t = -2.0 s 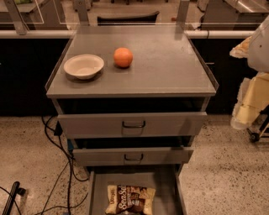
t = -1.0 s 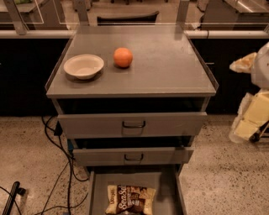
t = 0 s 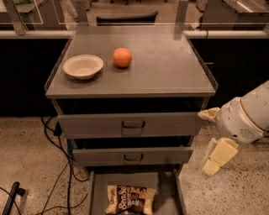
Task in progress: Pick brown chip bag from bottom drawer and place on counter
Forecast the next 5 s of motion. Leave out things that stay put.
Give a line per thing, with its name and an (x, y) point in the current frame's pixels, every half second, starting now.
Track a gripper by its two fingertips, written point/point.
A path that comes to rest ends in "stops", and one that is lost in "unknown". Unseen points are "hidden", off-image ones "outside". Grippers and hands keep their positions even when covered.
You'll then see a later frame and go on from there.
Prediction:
white gripper with yellow fingers: (198, 114)/(205, 175) (191, 124)/(196, 184) (181, 142)/(179, 201) (176, 154)/(171, 211) (176, 160)/(168, 212) (175, 162)/(167, 213) (171, 163)/(164, 213) (170, 166)/(164, 212) (170, 169)/(162, 212) (167, 171)/(160, 211) (161, 169)/(154, 210)

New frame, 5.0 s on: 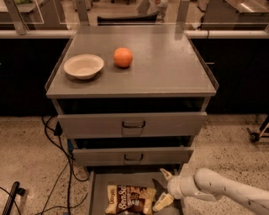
white gripper with yellow fingers: (161, 169)/(154, 210) (156, 170)/(154, 210) (154, 173)/(151, 211) (152, 175)/(148, 212) (150, 181)/(146, 213) (147, 185)/(141, 213) (145, 187)/(137, 213) (144, 190)/(137, 210) (142, 192)/(137, 206) (141, 195)/(137, 204) (140, 197)/(137, 202)

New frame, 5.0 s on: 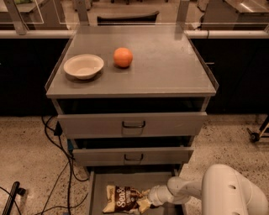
brown chip bag: (127, 199) (131, 199) (136, 196) (140, 192) (145, 188) (152, 181) (151, 179) (154, 168) (160, 151) (167, 133) (167, 125)
white gripper with yellow fingers: (140, 197)/(137, 202) (142, 196)/(140, 200) (147, 192)/(145, 197) (153, 187)/(151, 192) (159, 181)/(157, 187) (167, 176)/(166, 181) (167, 174)/(166, 179) (172, 164)/(171, 169) (180, 144)/(180, 150) (188, 125)/(188, 130) (190, 116)/(190, 122)

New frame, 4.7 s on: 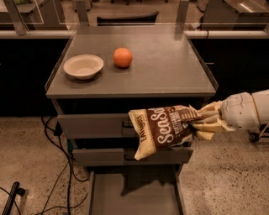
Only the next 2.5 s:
brown chip bag: (169, 128) (166, 124) (161, 107) (153, 83) (149, 71) (150, 67)
white gripper with yellow fingers: (191, 118)/(191, 124) (190, 115)/(190, 121) (186, 95)/(187, 102) (179, 68)/(181, 75) (171, 58)/(173, 64) (168, 55)/(169, 61)

